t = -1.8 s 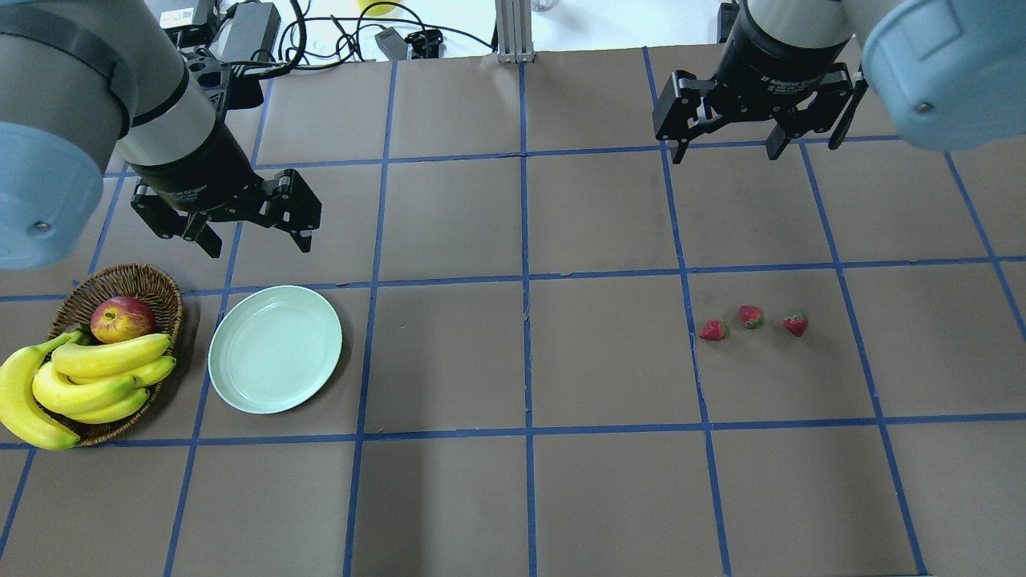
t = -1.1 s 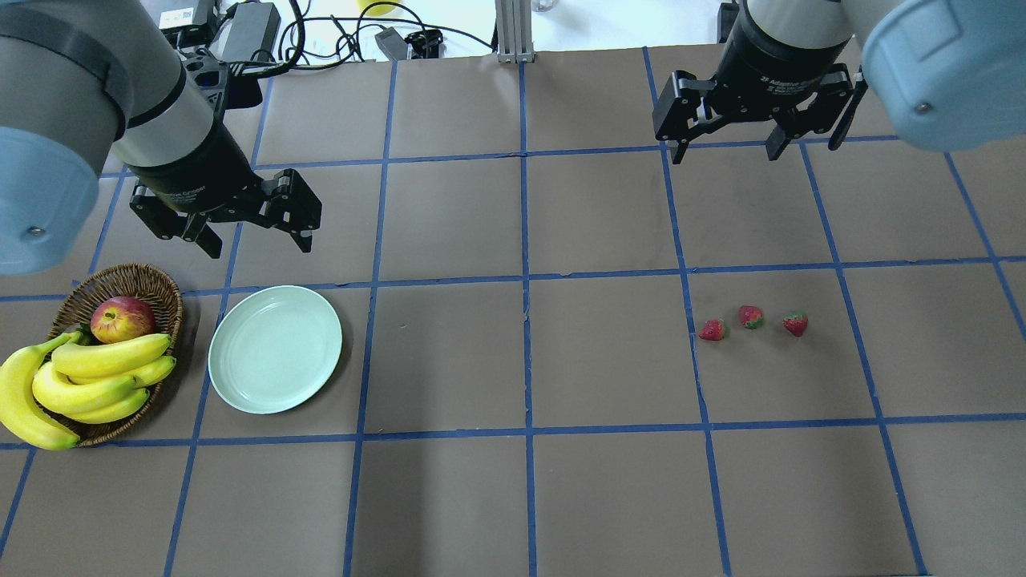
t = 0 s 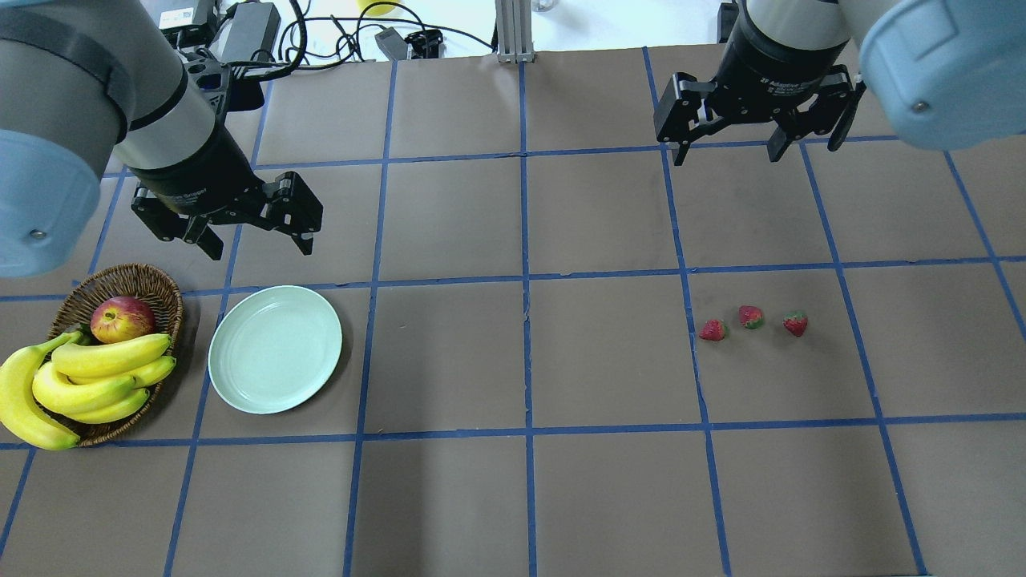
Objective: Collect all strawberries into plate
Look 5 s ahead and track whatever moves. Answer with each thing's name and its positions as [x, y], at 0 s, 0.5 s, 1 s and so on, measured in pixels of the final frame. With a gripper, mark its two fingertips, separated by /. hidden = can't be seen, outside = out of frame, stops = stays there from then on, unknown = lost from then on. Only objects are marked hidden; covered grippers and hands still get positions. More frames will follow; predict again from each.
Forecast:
red strawberry: [713, 330] [713, 330] [713, 330] [713, 330] [713, 330] [712, 330] [684, 321] [595, 309] [487, 327] [460, 341] [455, 345]
robot's right gripper: [679, 158]/[766, 155] [666, 203]/[745, 203] [676, 273]/[745, 282] [688, 307]/[748, 324] [684, 311]/[741, 329] [696, 328]/[724, 336] [680, 316]/[702, 322] [563, 308]/[585, 311] [475, 326]/[496, 330] [444, 340]/[472, 345] [457, 314]/[515, 323]

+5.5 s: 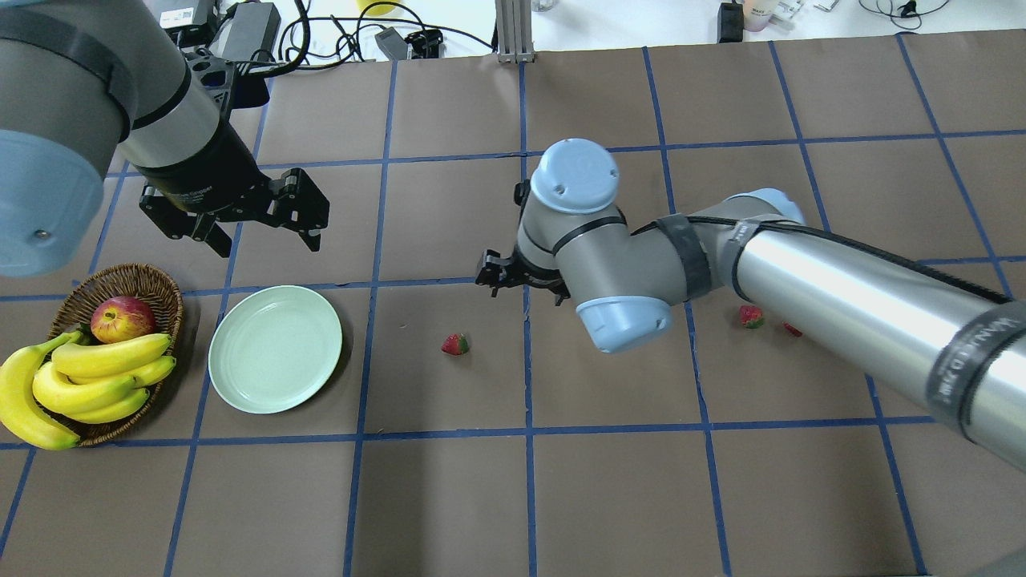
red strawberry: [750, 317] [750, 317] [750, 317] [750, 317] [746, 317] [732, 313] [653, 309] [570, 314] [505, 324] [502, 336] [504, 336]
robot's right gripper: [551, 274]/[610, 283] [643, 261]/[702, 265] [696, 276]/[755, 275] [711, 303]/[765, 302] [719, 316]/[758, 316] [722, 312]/[743, 313] [641, 300]/[661, 302] [543, 312]/[563, 317] [488, 320]/[507, 327] [481, 319]/[515, 331] [521, 293]/[578, 305]

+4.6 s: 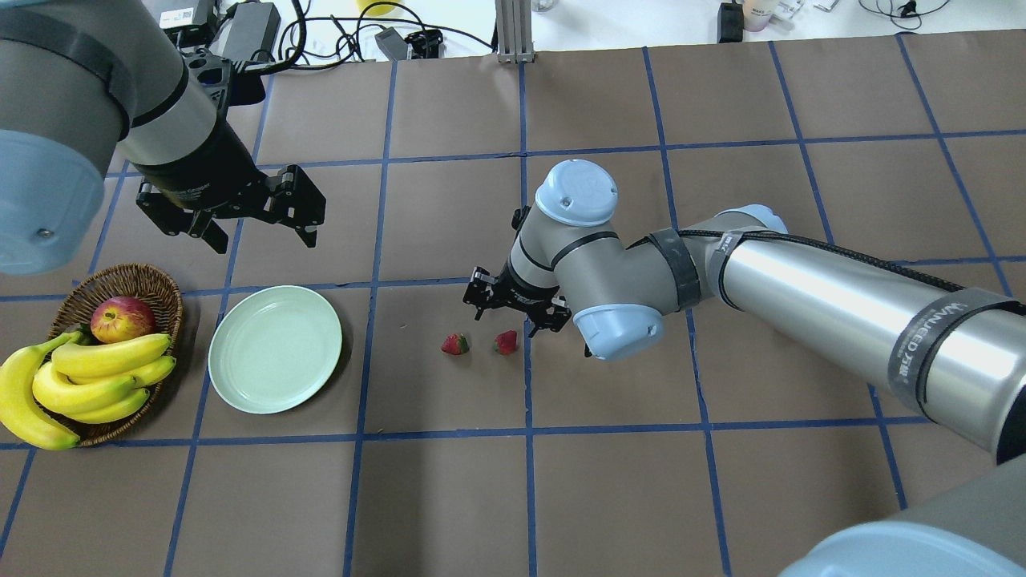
red strawberry: hidden [795, 324] [795, 324] [795, 324] [795, 324] [795, 324] [787, 325] [764, 304] [671, 290] [574, 280] [473, 301]
robot's right gripper: [482, 315]/[526, 330] [547, 284]/[605, 293] [661, 256]/[722, 256] [747, 281]/[808, 280] [758, 308]/[814, 310] [759, 316]/[807, 318] [772, 318]/[793, 318] [763, 298]/[785, 299] [663, 280]/[683, 283] [540, 267]/[559, 272] [443, 287]/[463, 292]

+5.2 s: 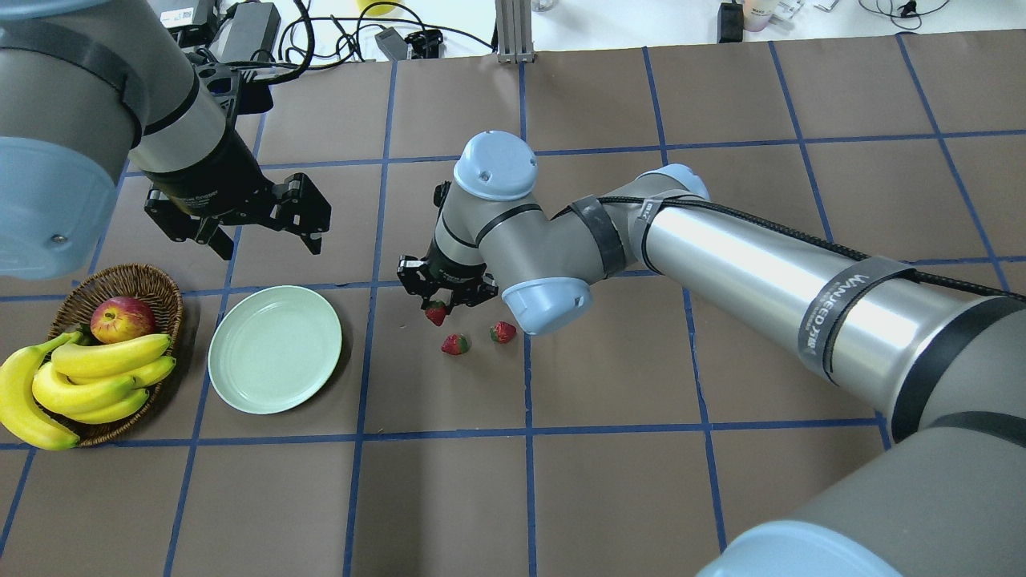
red strawberry: [436, 313] [432, 339] [427, 366] [428, 381] [435, 384] stops
robot's left gripper: [233, 253]/[314, 247] [235, 254]/[315, 247] [235, 253]/[316, 246] [237, 252]/[317, 245] [240, 255]/[320, 247] [255, 280]/[332, 272] [289, 304]/[362, 293] [349, 340]/[413, 331] [377, 375]/[438, 366] [394, 390]/[451, 380] [411, 400]/[459, 389]
robot's right gripper: [428, 301]/[447, 305] [417, 312]/[438, 316] [404, 304]/[459, 315] [451, 286]/[513, 293] [609, 210]/[679, 213] [678, 140]/[762, 137] [679, 108]/[760, 102] [696, 153]/[784, 144] [705, 172]/[791, 156] [713, 187]/[799, 169] [700, 176]/[787, 166]

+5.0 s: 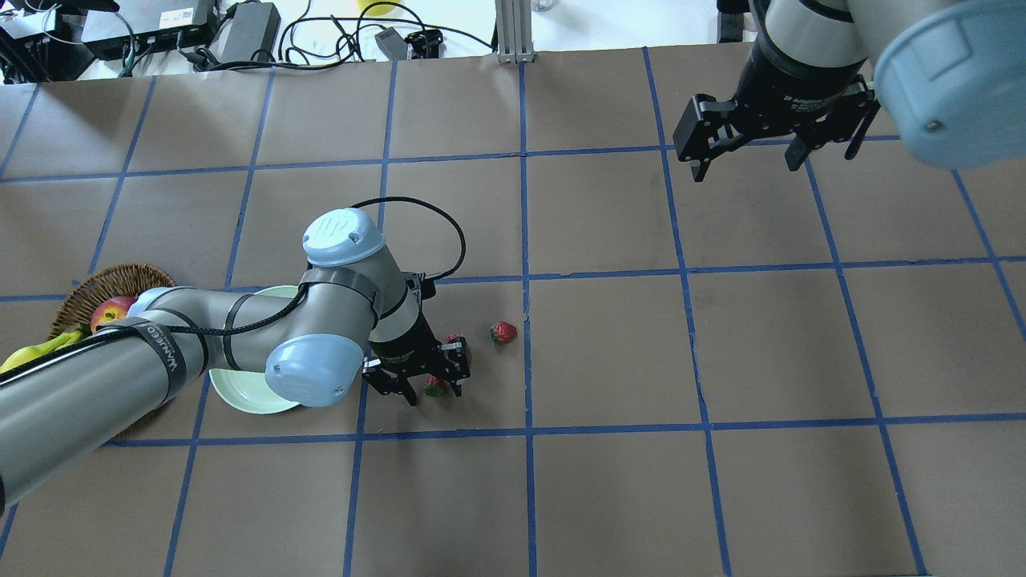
red strawberry: [436, 385] [428, 368] [389, 341] [292, 303] [248, 325] [238, 369] stops
robot's left gripper: [412, 400]/[459, 389] [426, 381]/[446, 377] [379, 352]/[400, 351] [281, 312]/[302, 311] [241, 318]/[262, 316] [221, 314]/[281, 309] [305, 304]/[365, 290] [391, 327]/[444, 297] [414, 354]/[462, 322] [426, 360]/[465, 332] [436, 350]/[456, 337]
robot's right gripper: [698, 172]/[784, 164] [688, 154]/[773, 156] stops

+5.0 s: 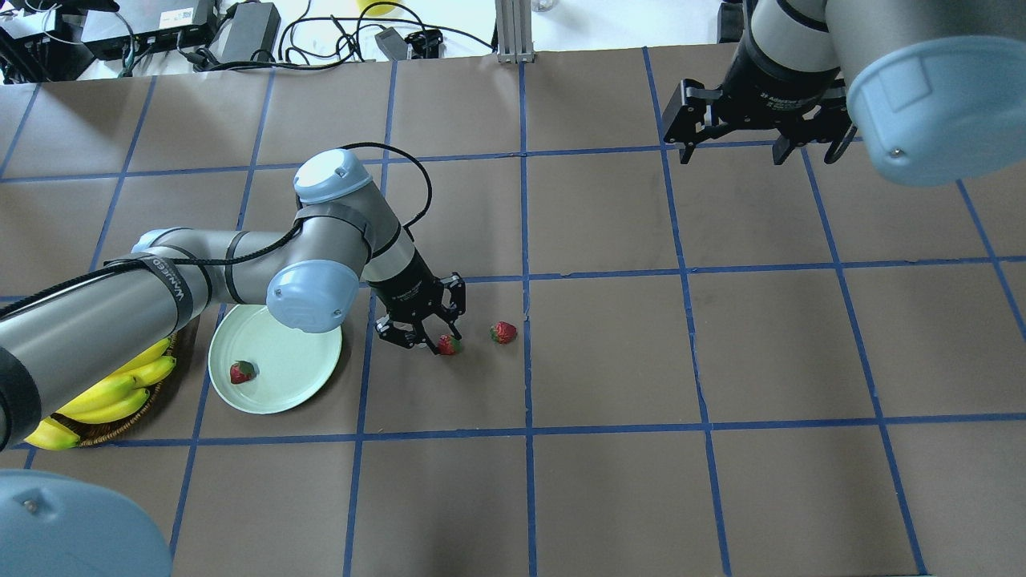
red strawberry: [449, 345] [429, 324] [360, 315] [277, 321] [271, 351] [287, 357] [304, 363] [316, 367] stops
robot's left gripper: [436, 349]/[455, 336] [405, 318]/[426, 308] [341, 304]/[365, 300] [260, 319]/[284, 319] [231, 330]/[279, 332] [307, 306]/[368, 291] [411, 304]/[460, 267] [459, 327]/[500, 286] [472, 339]/[508, 301] [483, 345]/[514, 314] [479, 325]/[496, 311]

